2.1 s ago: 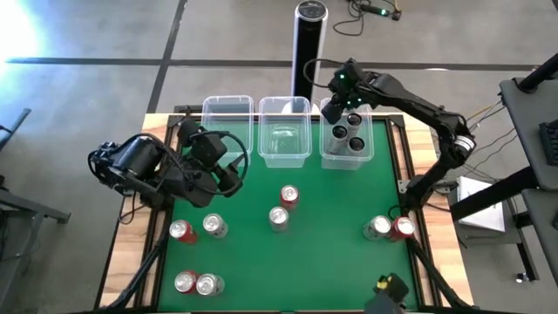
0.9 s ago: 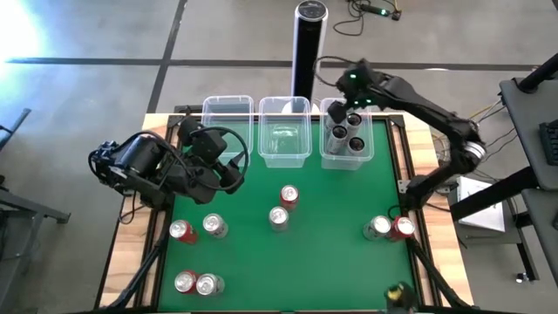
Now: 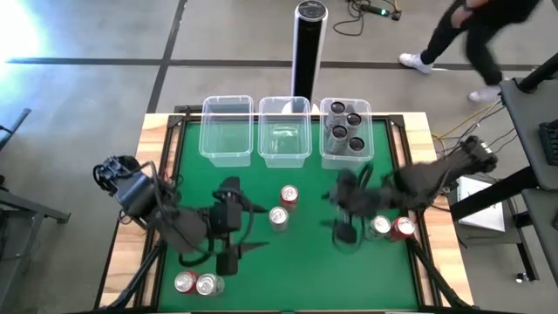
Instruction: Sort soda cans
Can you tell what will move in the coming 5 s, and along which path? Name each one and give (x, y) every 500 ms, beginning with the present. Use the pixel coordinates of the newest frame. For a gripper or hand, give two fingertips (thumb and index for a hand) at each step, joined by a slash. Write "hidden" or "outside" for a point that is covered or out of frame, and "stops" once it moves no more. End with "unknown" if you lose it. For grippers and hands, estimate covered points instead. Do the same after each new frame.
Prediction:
silver soda can: (279, 219) (279, 219) (279, 219) (279, 219) (279, 219) (278, 211) (274, 155) (289, 129) (289, 136) (289, 141) (289, 142)
left gripper: (269, 243)/(268, 211) (274, 258)/(266, 227) (250, 259)/(240, 229) (252, 242)/(236, 217) (255, 230)/(240, 207) (250, 213)/(232, 190) (246, 180)/(230, 156) (244, 182)/(230, 159) (230, 158)/(215, 136) (222, 154)/(209, 131) (219, 181)/(212, 156)
right gripper: (320, 223)/(322, 196) (301, 247)/(304, 223) (275, 231)/(279, 207) (275, 227)/(277, 206) (276, 226)/(278, 208) (276, 218)/(278, 201) (273, 162)/(276, 145) (287, 135)/(291, 119) (287, 142)/(291, 126) (286, 146)/(292, 128) (288, 141)/(294, 121)

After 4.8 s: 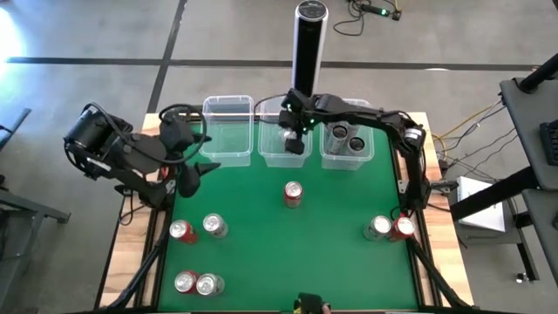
silver soda can: (215, 226) (215, 226) (218, 225) (226, 218) (233, 212) (252, 205) (266, 202) (277, 201) (280, 205) (277, 208) (269, 194)
red soda can: (292, 194) (292, 194) (292, 194) (292, 194) (292, 194) (292, 194) (293, 194) (299, 193) (305, 192) stops
left gripper: (221, 164)/(212, 139) (215, 214)/(213, 191) (216, 235)/(220, 215) (223, 228)/(227, 209) (230, 221)/(235, 203) (248, 214)/(251, 197) (262, 211)/(264, 194) (275, 210)/(277, 192) (286, 212)/(287, 195) (285, 214)/(288, 197) (276, 201)/(278, 185)
right gripper: (286, 147)/(292, 127) (291, 130)/(299, 107) (296, 127)/(305, 102) (295, 127)/(304, 102) (294, 127)/(303, 103) (295, 136)/(303, 112) (296, 142)/(303, 118) (307, 159)/(311, 134) (318, 176)/(321, 151) (330, 182)/(332, 156) (335, 179)/(336, 153)

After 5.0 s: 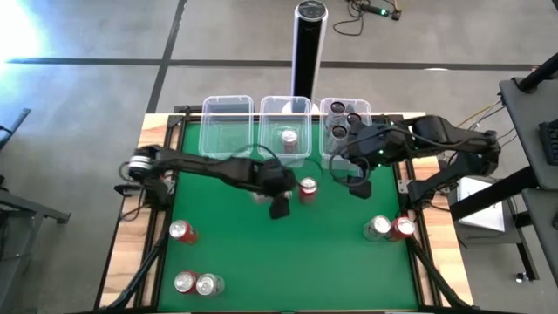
silver soda can: (269, 194) (272, 143) (274, 133) (275, 130) (276, 124) (278, 111) (287, 103) (291, 105) (291, 111) (290, 116) (290, 120)
left gripper: (276, 201)/(278, 185) (279, 151)/(270, 135) (277, 142)/(269, 127) (277, 139)/(267, 124) (274, 137)/(264, 118) (247, 136)/(235, 113) (225, 132)/(211, 110) (226, 128)/(211, 105) (232, 125)/(216, 101) (232, 123)/(215, 99) (226, 122)/(209, 98)
right gripper: (335, 179)/(336, 153) (307, 158)/(316, 131) (276, 141)/(287, 120) (274, 136)/(283, 117) (272, 131)/(280, 113) (277, 118)/(282, 101) (285, 110)/(291, 94) (288, 112)/(295, 96) (287, 117)/(295, 102) (286, 122)/(295, 107) (285, 126)/(295, 111)

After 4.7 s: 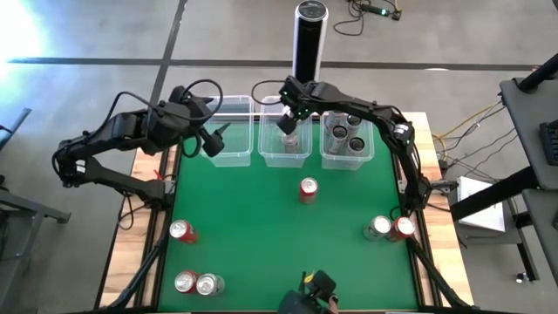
left gripper: (230, 123)/(214, 99) (223, 122)/(206, 98) (217, 123)/(199, 99) (213, 134)/(199, 109) (217, 160)/(211, 134) (221, 187)/(221, 159) (218, 220)/(222, 191) (211, 253)/(215, 227) (204, 286)/(209, 262) (204, 294)/(210, 272) (207, 296)/(214, 273)
right gripper: (286, 124)/(295, 109) (285, 127)/(295, 112) (282, 129)/(295, 114) (274, 125)/(290, 106) (260, 129)/(270, 106) (262, 165)/(268, 140) (266, 196)/(272, 171) (268, 215)/(277, 191) (271, 234)/(281, 211) (275, 249)/(287, 226) (279, 260)/(292, 236)

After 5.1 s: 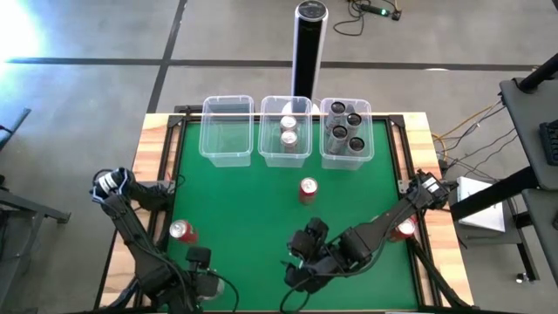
silver soda can: (210, 284) (210, 284) (210, 284) (212, 283) (231, 259) (254, 230) (265, 217) (266, 216) (267, 215) (266, 210) (266, 205)
left gripper: (208, 297)/(215, 274) (206, 296)/(215, 273) (206, 295)/(214, 274) (208, 293)/(215, 273) (227, 269)/(234, 250) (251, 239)/(257, 220) (262, 226)/(267, 208) (261, 225)/(266, 205) (258, 225)/(263, 201) (260, 219)/(265, 197) (262, 212)/(267, 193)
right gripper: (280, 262)/(293, 238) (281, 264)/(294, 240) (282, 265)/(295, 242) (282, 266)/(295, 242) (284, 266)/(295, 242) (287, 267)/(296, 243) (289, 269)/(297, 245) (285, 262)/(293, 238) (280, 248)/(285, 224) (281, 242)/(286, 218) (282, 236)/(286, 211)

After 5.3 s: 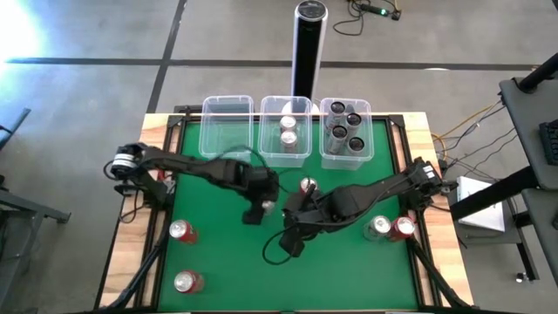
silver soda can: (266, 201) (278, 122) (271, 111) (273, 116) (277, 120) stops
left gripper: (263, 208)/(269, 191) (277, 130)/(279, 113) (269, 119)/(275, 102) (270, 123)/(278, 107) (273, 127)/(283, 113) (273, 128)/(283, 113) (271, 126)/(287, 112) (276, 106)/(295, 94) (298, 138)/(296, 114) (300, 183)/(293, 160) (300, 185)/(292, 163)
right gripper: (282, 232)/(287, 208) (294, 222)/(298, 198) (324, 168)/(370, 113) (347, 154)/(385, 99) (347, 154)/(385, 98) (347, 154)/(385, 98) (347, 154)/(385, 98) (334, 162)/(367, 111) (351, 201)/(371, 151) (364, 225)/(378, 187) (371, 230)/(384, 188)
hand on the left: outside outside (248, 312)/(232, 306) (256, 312)/(239, 305) (261, 305)/(247, 293) (260, 299)/(244, 284) (263, 297)/(246, 283) (269, 298)/(252, 304) outside outside outside

